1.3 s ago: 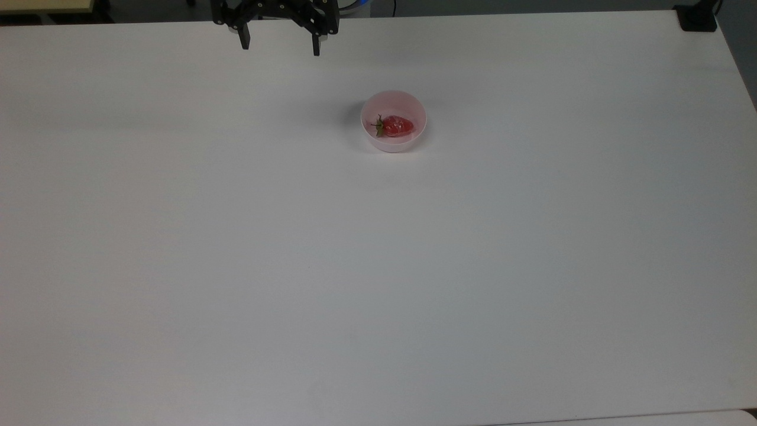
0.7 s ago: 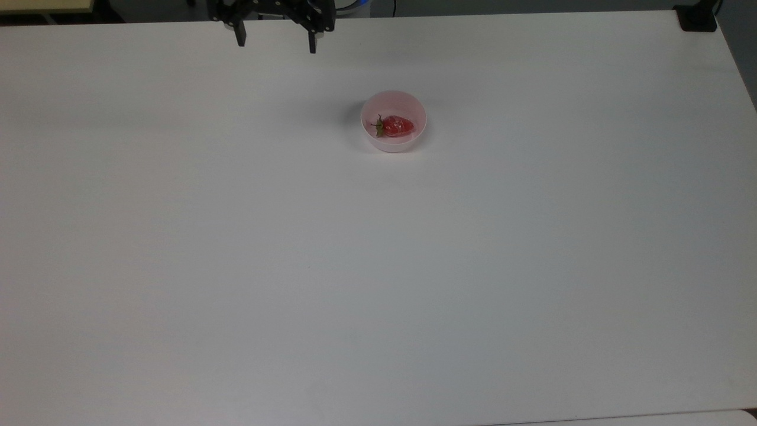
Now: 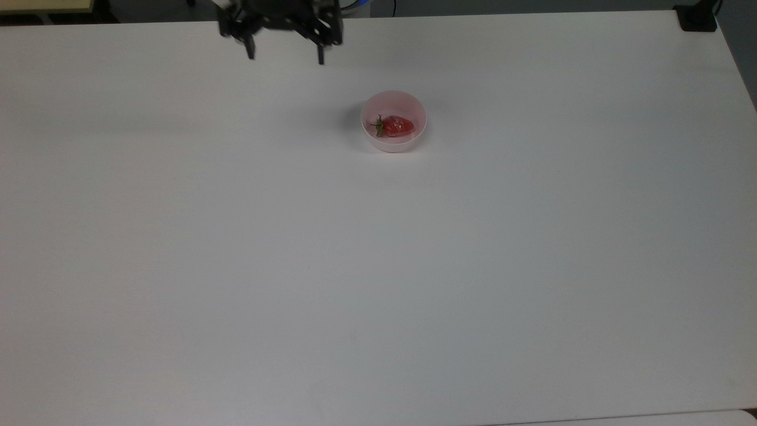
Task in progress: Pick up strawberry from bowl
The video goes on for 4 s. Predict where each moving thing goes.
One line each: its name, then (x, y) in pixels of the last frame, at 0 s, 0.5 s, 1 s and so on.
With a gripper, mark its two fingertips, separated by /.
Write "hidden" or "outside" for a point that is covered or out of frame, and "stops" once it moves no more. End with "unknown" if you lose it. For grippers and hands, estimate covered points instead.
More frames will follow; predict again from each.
red strawberry: (393, 127) (393, 127) (393, 127) (393, 127) (393, 127) (377, 119) (313, 133) (255, 170) (253, 186)
gripper: (256, 55)/(320, 60) (344, 97)/(391, 91) (372, 115)/(412, 109) (379, 129)/(415, 122) (380, 131)/(412, 125) (383, 119)/(417, 113) (285, 141)/(323, 138) (238, 179)/(274, 178) (222, 153)/(277, 159)

